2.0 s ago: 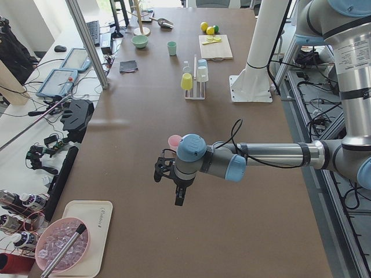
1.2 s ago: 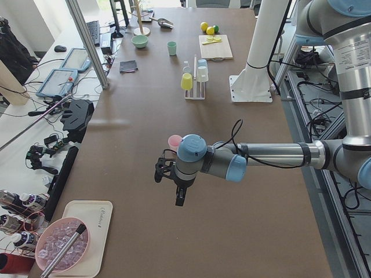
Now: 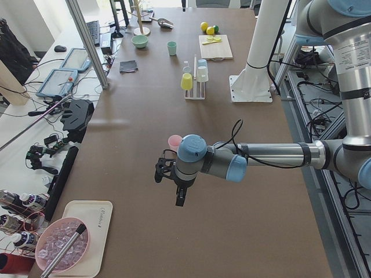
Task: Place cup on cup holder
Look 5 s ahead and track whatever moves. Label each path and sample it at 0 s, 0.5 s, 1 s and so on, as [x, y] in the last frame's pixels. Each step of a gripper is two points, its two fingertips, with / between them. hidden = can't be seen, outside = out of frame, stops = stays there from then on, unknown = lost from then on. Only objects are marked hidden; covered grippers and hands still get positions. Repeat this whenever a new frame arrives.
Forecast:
robot's left gripper: [179, 202]/[182, 182] [178, 201]/[182, 181] [178, 201]/[182, 181] [178, 202]/[182, 182] [178, 201]/[181, 181] [177, 200]/[181, 180] [178, 201]/[181, 181] [176, 198]/[180, 179] [161, 176]/[166, 159] [154, 159]/[160, 144] [150, 146]/[157, 132]
robot's right gripper: [184, 12]/[184, 8] [182, 21]/[180, 16] [178, 30]/[174, 25] [178, 39]/[172, 33] [172, 44]/[165, 37] [167, 47]/[158, 42] [172, 49]/[162, 44] [173, 49]/[163, 46] [174, 50]/[164, 49] stops

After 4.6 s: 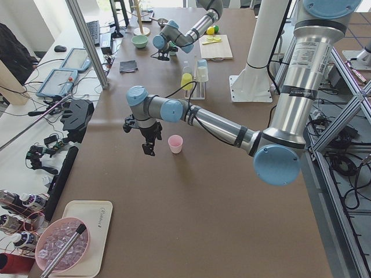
robot's left gripper: [153, 153]/[160, 139] [150, 145]/[156, 131] [151, 143]/[158, 131] [159, 142]/[165, 130] [163, 146]/[170, 134] [166, 150]/[173, 138] [168, 152]/[175, 141] [170, 154]/[177, 143] [171, 153]/[178, 142] [173, 154]/[180, 143] [174, 154]/[179, 145]
robot's right gripper: [176, 51]/[165, 50] [176, 51]/[166, 50] [177, 51]/[167, 51] [178, 51]/[167, 51] [178, 51]/[167, 51] [178, 50]/[168, 50] [179, 49]/[168, 49] [179, 48]/[169, 48] [176, 43]/[168, 44] [172, 35]/[164, 36] [172, 27]/[164, 27]

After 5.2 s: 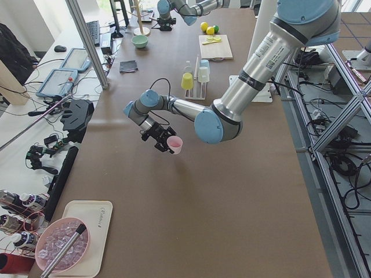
pink cup: [174, 145] [168, 123] [169, 108] [171, 90] [174, 72] [181, 57] [193, 50] [198, 55] [202, 59] [203, 61] [203, 63]
green cup: hidden [169, 20] [169, 19] [169, 18] [169, 16] [171, 18] [175, 27] [179, 37] [182, 48] [184, 56] [186, 58]
robot's left gripper: [174, 151]/[179, 143] [166, 132]/[172, 124] [160, 117]/[169, 110] [153, 91]/[163, 86] [159, 69]/[169, 64] [172, 53]/[182, 48] [188, 51]/[198, 46] [198, 58]/[208, 52] [199, 62]/[207, 57] stops
robot's right gripper: [173, 25]/[165, 25] [175, 22]/[167, 22] [176, 25]/[168, 25] [174, 26]/[166, 25] [174, 22]/[165, 21] [174, 22]/[166, 21] [177, 31]/[169, 30] [184, 44]/[177, 44] [185, 53]/[177, 52] [186, 61]/[178, 59] [188, 62]/[180, 60]

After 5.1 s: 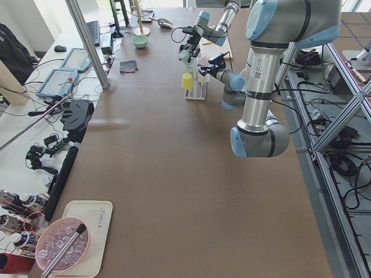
pink cup: [203, 63] [203, 65] [203, 68] [203, 77] [203, 82] [203, 82] hidden hidden hidden hidden [203, 82]
green cup: [186, 58] [187, 58] [188, 58] [189, 62] [189, 65] stops
robot's left gripper: [198, 65]/[206, 60] [197, 68]/[206, 63] [197, 69]/[205, 64] [196, 71]/[205, 66] [195, 67]/[207, 60] [190, 59]/[202, 54] [175, 63]/[187, 58] [157, 77]/[170, 71] [155, 94]/[166, 86] [155, 114]/[165, 105] [157, 141]/[165, 131]
robot's right gripper: [188, 62]/[180, 60] [189, 61]/[181, 59] [191, 62]/[183, 60] [192, 63]/[184, 61] [194, 62]/[183, 60] [194, 63]/[183, 60] [194, 62]/[183, 60] [192, 55]/[181, 53] [185, 39]/[175, 35] [183, 30]/[175, 26] [183, 18]/[179, 11]

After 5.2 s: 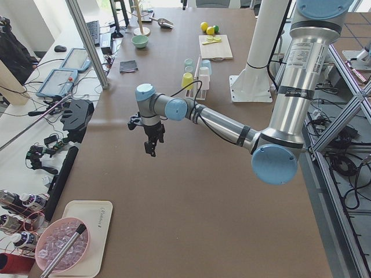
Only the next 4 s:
robot's left gripper: [154, 155]/[162, 142] [161, 196]/[167, 178] [170, 212]/[173, 192] [170, 210]/[172, 189] [172, 206]/[173, 185] stops
robot's right gripper: [184, 11]/[182, 5] [189, 3]/outside [190, 5]/outside [182, 6]/[185, 2] stops

